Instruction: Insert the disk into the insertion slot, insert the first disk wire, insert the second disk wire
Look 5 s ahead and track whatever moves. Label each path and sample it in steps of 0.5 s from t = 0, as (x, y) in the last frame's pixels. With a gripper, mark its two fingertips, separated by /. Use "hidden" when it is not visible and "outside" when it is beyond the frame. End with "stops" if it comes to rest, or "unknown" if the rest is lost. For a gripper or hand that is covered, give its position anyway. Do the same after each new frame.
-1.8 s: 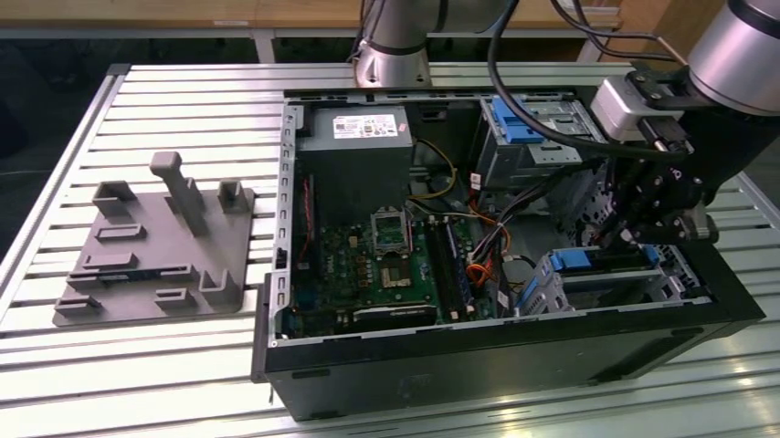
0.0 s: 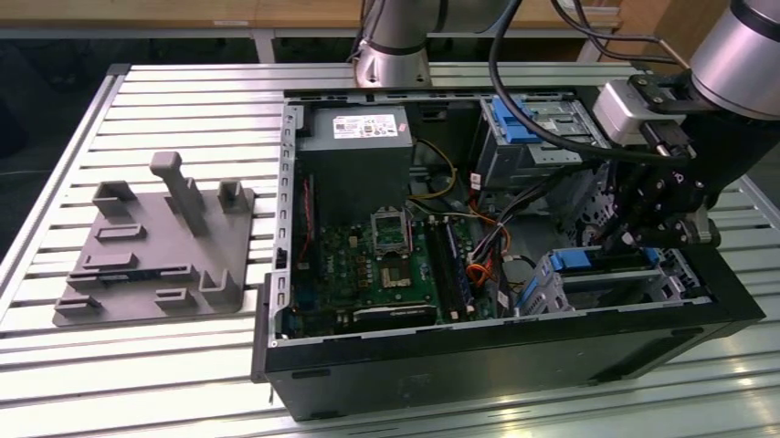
gripper: (609, 242)/(613, 250) (609, 242)/(613, 250) (609, 243)/(613, 251) (609, 244)/(613, 252) (609, 244)/(613, 252) (608, 245)/(612, 253) (608, 246)/(612, 254) (608, 247)/(612, 255) (608, 241)/(615, 255) (611, 230)/(623, 255) (615, 223)/(628, 248)

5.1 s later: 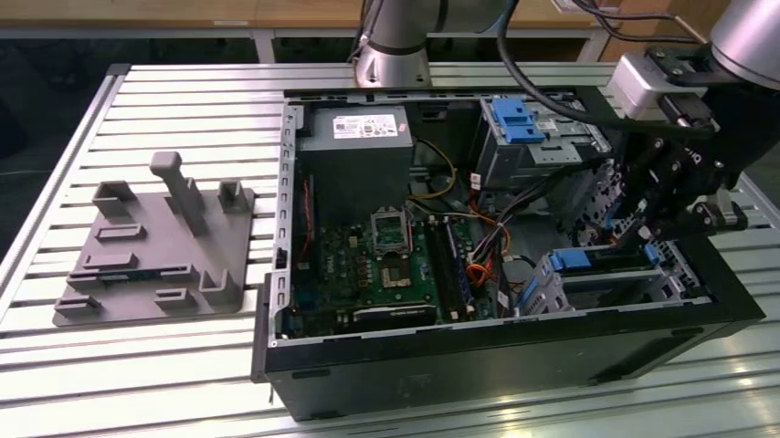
gripper: (615, 221)/(628, 245) (612, 208)/(625, 232) (608, 202)/(621, 225) (607, 206)/(621, 228) (603, 201)/(617, 222) (600, 198)/(614, 218) (600, 202)/(616, 222) (603, 211)/(621, 230) (599, 214)/(618, 232) (593, 214)/(612, 232) (593, 215)/(612, 232)

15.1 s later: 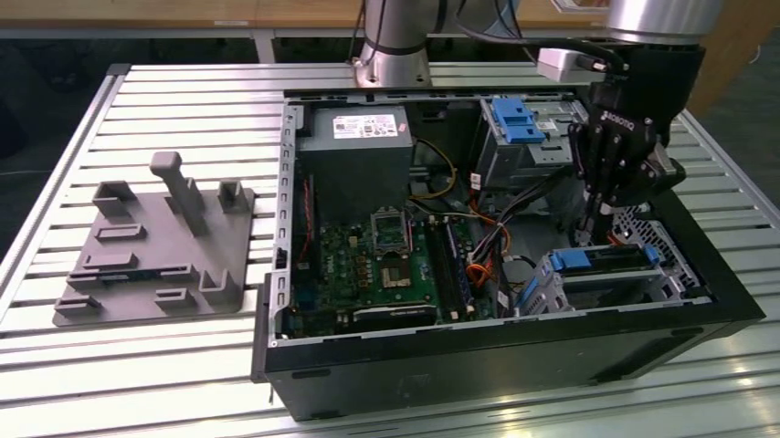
black SATA power cable plug: (585, 237) (586, 234) (583, 230) (578, 225) (577, 224) (575, 223) (576, 224) (577, 225) (579, 225) stops
gripper: (593, 230)/(595, 232) (596, 227)/(599, 229) (593, 225)/(596, 227) (586, 217)/(588, 219) (583, 214)/(585, 216) (581, 213)/(584, 216) (584, 213)/(586, 216) (585, 214)/(588, 217) (586, 215)/(588, 218) (587, 216)/(588, 219) (591, 219)/(593, 222)

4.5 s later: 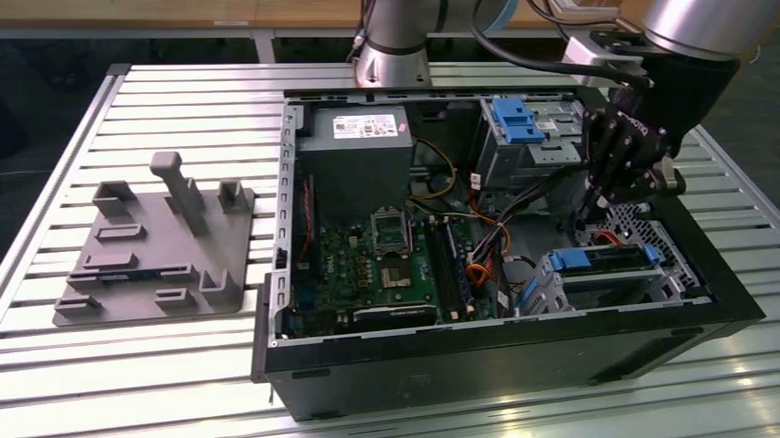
black SATA power cable plug: (580, 225) (583, 229) (587, 232) (590, 236) (594, 239) (596, 240) stops
gripper: (587, 216)/(588, 219) (591, 219)/(593, 222) (594, 224)/(596, 227) (597, 229)/(599, 232) (600, 234)/(602, 238) (602, 234)/(604, 237) (605, 240)/(607, 243) stops

